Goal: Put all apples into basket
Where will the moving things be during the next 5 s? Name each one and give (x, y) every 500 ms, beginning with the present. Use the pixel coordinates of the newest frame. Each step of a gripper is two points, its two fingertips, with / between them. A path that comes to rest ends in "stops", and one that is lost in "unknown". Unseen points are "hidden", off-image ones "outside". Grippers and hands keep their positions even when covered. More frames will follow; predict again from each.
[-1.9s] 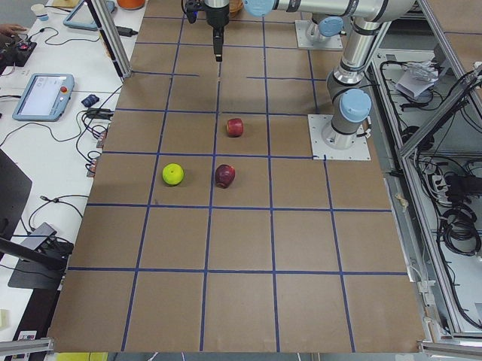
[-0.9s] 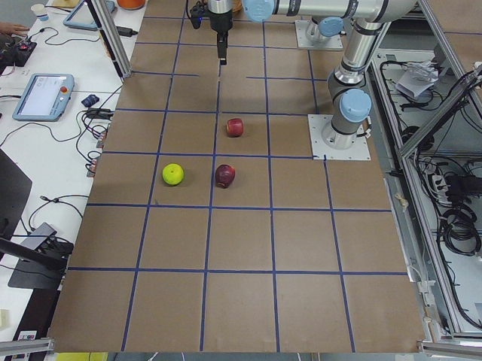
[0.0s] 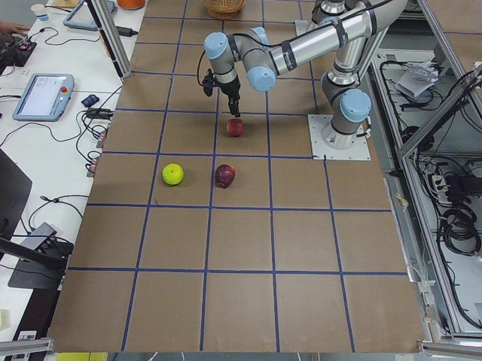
red apple: (235, 127) (235, 127) (235, 127) (234, 121) (233, 103) (231, 85) (230, 73) stops
robot's left gripper: (238, 115)/(238, 99) (242, 129)/(242, 113) (239, 133)/(239, 118) (236, 136)/(236, 121) (231, 125)/(229, 112) (232, 91)/(231, 79) (232, 79)/(231, 67) (226, 77)/(225, 63) (214, 89)/(215, 74) (216, 137)/(218, 119) (218, 170)/(224, 151)
robot's right gripper: outside outside outside outside outside outside outside outside outside (219, 26)/(220, 16) (219, 62)/(220, 51)

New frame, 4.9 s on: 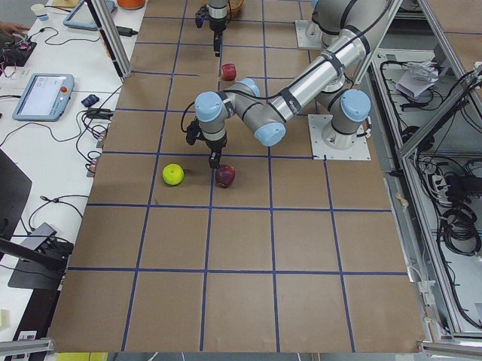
red apple: (228, 72) (228, 72) (227, 66) (225, 59) (224, 54) hidden hidden hidden hidden hidden hidden
dark red apple: (224, 176) (224, 176) (224, 175) (224, 173) (223, 163) (218, 128) (214, 92) (212, 76) (214, 75) (215, 73) hidden
robot's left gripper: (218, 168)/(223, 148) (217, 180)/(226, 162) (220, 182)/(228, 164) (221, 184)/(229, 166) (224, 178)/(228, 160) (221, 138)/(222, 121) (215, 91)/(212, 78) (218, 77)/(215, 65) (218, 77)/(215, 65) (211, 73)/(208, 59) (198, 102)/(195, 86)
robot's right gripper: (218, 59)/(220, 48) (221, 74)/(221, 62) (230, 78)/(229, 66) (231, 78)/(230, 68) (224, 50)/(224, 41) (218, 11)/(219, 2) outside outside outside outside (218, 12)/(218, 3)

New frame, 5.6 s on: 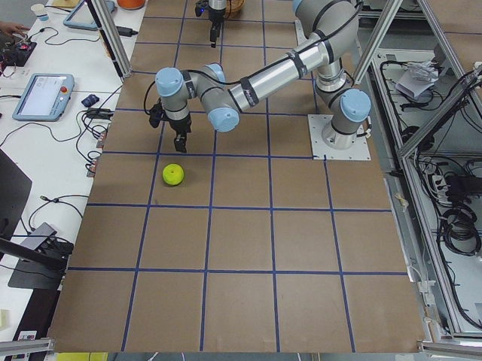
green apple: (173, 174) (173, 174) (173, 174) (173, 172) (178, 137) (182, 103) (194, 75) (211, 63) (212, 66) (214, 69) (215, 71)
robot's left gripper: (183, 154)/(188, 135) (170, 173)/(176, 155) (169, 179)/(176, 161) (172, 181)/(178, 163) (171, 178)/(176, 162) (174, 131)/(178, 116) (195, 77)/(197, 64) (214, 70)/(215, 59) (215, 75)/(216, 64) (206, 66)/(206, 51) (208, 64)/(209, 47)
robot's right gripper: (214, 51)/(218, 41) (217, 69)/(220, 58) (216, 75)/(217, 64) (214, 79)/(216, 68) (216, 80)/(216, 69) (215, 53)/(215, 43) (216, 8)/outside outside outside outside (226, 2)/outside

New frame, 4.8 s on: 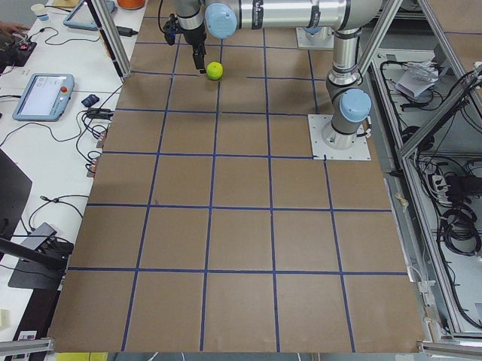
green apple: (215, 71) (215, 71) (215, 71) (215, 71) (215, 71) (215, 71) (214, 47) (217, 29) (222, 16) (227, 3) (231, 2)
robot's left gripper: (204, 73)/(205, 56) (221, 44)/(222, 29) (236, 57)/(234, 43) (236, 61)/(234, 48) (228, 60)/(226, 46) (218, 60)/(216, 45) (218, 58)/(217, 44) stops
robot's right gripper: outside (218, 23)/(218, 14) (210, 55)/(213, 46) (212, 71)/(216, 60) (213, 76)/(217, 65) (214, 78)/(217, 67) (215, 62)/(216, 52) (219, 25)/(218, 16) (226, 5)/outside (229, 3)/outside outside

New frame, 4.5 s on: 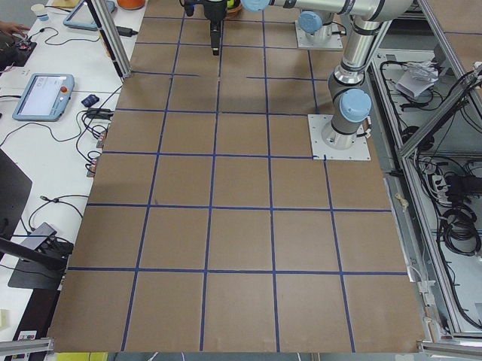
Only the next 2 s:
robot's right gripper: (230, 3)/outside outside outside outside outside

